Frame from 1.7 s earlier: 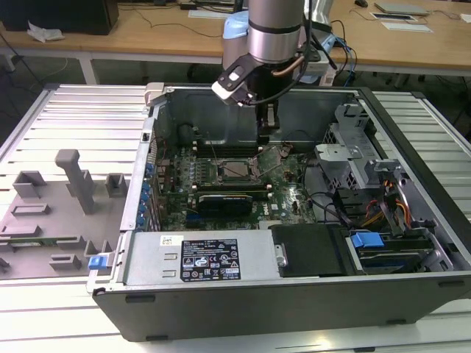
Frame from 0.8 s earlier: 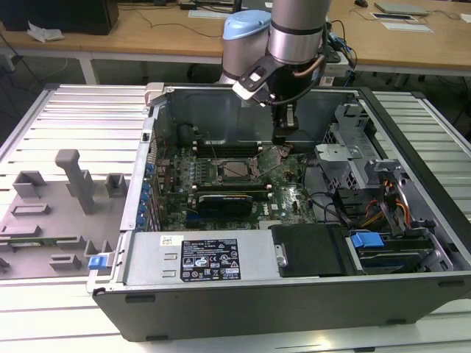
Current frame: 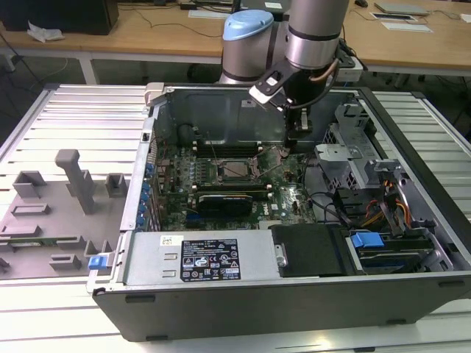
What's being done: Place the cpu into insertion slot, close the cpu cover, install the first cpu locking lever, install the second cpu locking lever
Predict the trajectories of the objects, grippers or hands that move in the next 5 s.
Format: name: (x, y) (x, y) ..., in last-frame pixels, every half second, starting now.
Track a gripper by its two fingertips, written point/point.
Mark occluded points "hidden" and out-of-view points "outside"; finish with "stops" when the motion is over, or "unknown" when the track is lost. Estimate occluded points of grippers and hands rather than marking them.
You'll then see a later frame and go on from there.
metal CPU socket cover: (268, 160) (268, 160) (268, 160) (268, 160) (265, 159) (263, 158) (263, 158) (259, 158) (256, 157) (254, 157) (249, 160)
gripper: (290, 146)/(290, 145) (289, 149)/(289, 149) (288, 154)/(288, 154) (286, 156)/(286, 156) (279, 156)/(279, 156) (277, 156)/(277, 156) (275, 156)/(275, 156) (272, 156)/(272, 155) (269, 156)/(269, 155) (266, 156)/(266, 155) (263, 155)/(263, 155)

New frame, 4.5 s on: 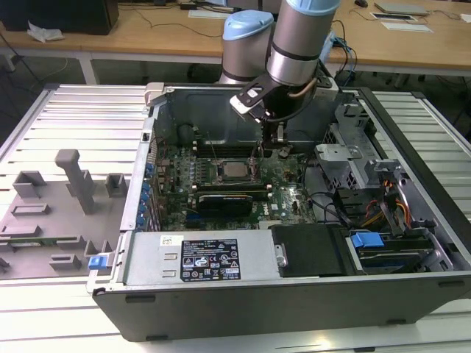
metal CPU socket cover: (254, 157) (249, 160) (245, 163) (241, 166) (236, 168) stops
gripper: (266, 156)/(266, 155) (263, 155)/(263, 155) (260, 155)/(260, 155) (259, 155)/(259, 155) (258, 155)/(258, 155) (255, 156)/(255, 156) (249, 157)/(249, 157) (242, 159)/(242, 159) stops

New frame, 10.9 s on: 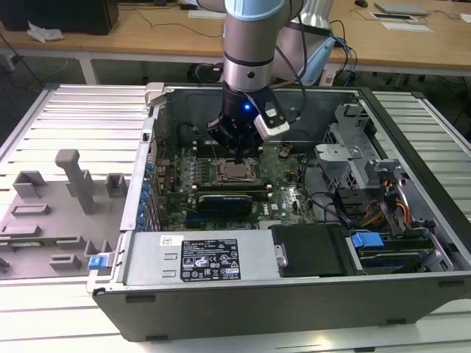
gripper: (239, 161)/(239, 161) (237, 163)/(237, 163) (235, 166)/(235, 166) (230, 167)/(230, 167) (228, 169)/(227, 169) stops

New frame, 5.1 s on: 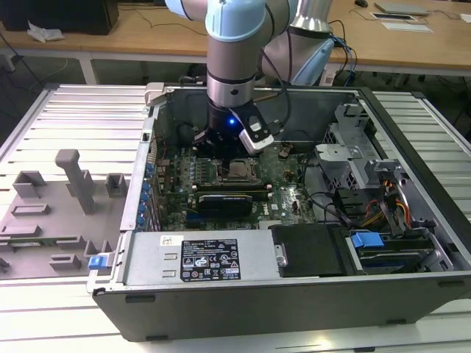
gripper: (226, 170)/(226, 170) (226, 167)/(226, 167) (228, 166)/(227, 166) (235, 166)/(235, 166) (236, 165)/(236, 165) (237, 160)/(237, 160) (238, 152)/(238, 152) stops

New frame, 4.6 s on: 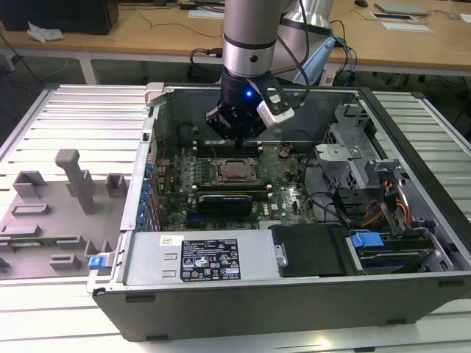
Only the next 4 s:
gripper: (238, 152)/(238, 152) (237, 152)/(236, 152) (226, 151)/(226, 151) (217, 151)/(217, 151) (209, 150)/(209, 150) (207, 147)/(206, 147) (204, 144)/(204, 144) (203, 140)/(203, 140) (203, 138)/(203, 138)

